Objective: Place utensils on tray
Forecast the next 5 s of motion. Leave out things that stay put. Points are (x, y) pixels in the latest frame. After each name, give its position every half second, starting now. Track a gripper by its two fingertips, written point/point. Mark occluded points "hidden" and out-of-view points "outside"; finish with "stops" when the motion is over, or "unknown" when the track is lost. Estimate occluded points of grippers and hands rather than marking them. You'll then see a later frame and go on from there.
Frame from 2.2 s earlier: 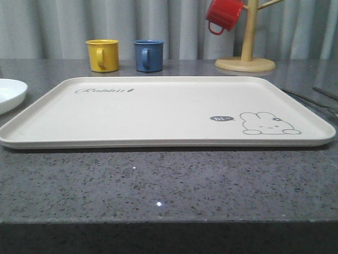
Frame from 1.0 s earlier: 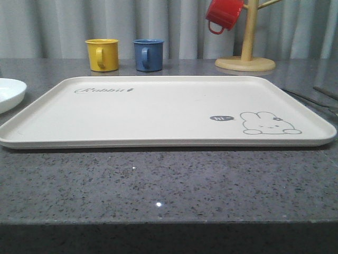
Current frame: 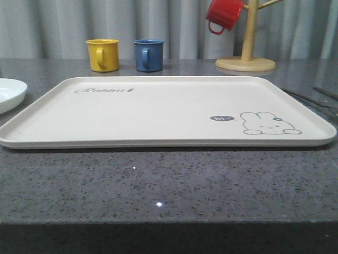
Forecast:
white plate: (9, 95) (9, 95) (9, 95) (9, 94) (22, 83) (82, 64) (105, 84) (107, 105) stops
robot's left gripper: outside outside outside outside outside (87, 21)/(88, 21) (131, 94)/(132, 95) (125, 86)/(133, 97) (62, 2)/(62, 2) outside outside

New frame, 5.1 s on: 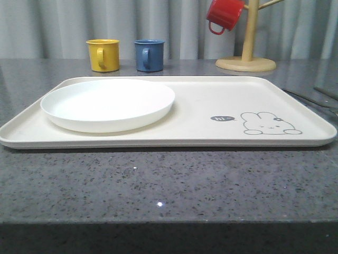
metal fork: (317, 103) (317, 103) (317, 103) (317, 103) (317, 103) (317, 103) (317, 103) (320, 98) (308, 71) (257, 77) (215, 99)
robot's right gripper: outside outside outside outside outside (327, 95)/outside (321, 105)/outside (328, 105)/(333, 105) outside (237, 66)/(242, 66) (198, 87)/(203, 88)

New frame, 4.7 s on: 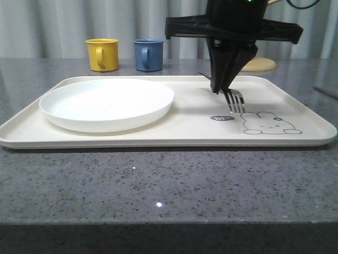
metal fork: (227, 94) (207, 103) (200, 107) (201, 108) stops
pair of metal chopsticks: (327, 94) (327, 94) (327, 94) (327, 94) (327, 94) (327, 94) (327, 94) (328, 93) (329, 92) (333, 71) (313, 52)
robot's right gripper: (222, 81)/(227, 82) (196, 91)/(200, 92) (201, 96)/(205, 97) (198, 95)/(208, 97) (207, 78)/(225, 81) (286, 43)/(307, 45) outside outside outside outside (328, 51)/outside

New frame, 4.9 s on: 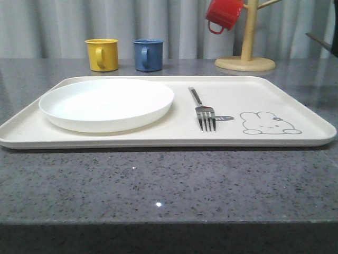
pair of metal chopsticks: (325, 45) (254, 90) (243, 104) (242, 107) (241, 109) stops
metal spoon: hidden hidden hidden hidden hidden hidden hidden hidden hidden (318, 34) (295, 73)
robot's right gripper: outside (250, 78)/(260, 80) (238, 92)/(247, 93) (235, 100)/(247, 102) (325, 38)/outside outside outside outside outside (318, 31)/(324, 31) (279, 56)/(284, 57)

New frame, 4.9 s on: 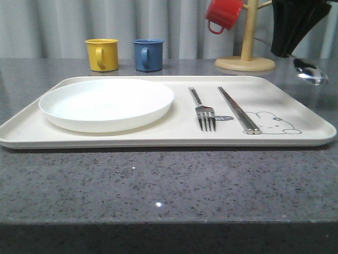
metal spoon: (298, 63) (286, 104) (284, 109) (283, 112) stops
robot's right gripper: (282, 46)/(287, 47) (271, 89)/(276, 90) (267, 97)/(277, 98) (269, 71)/(283, 73) outside outside outside outside stops

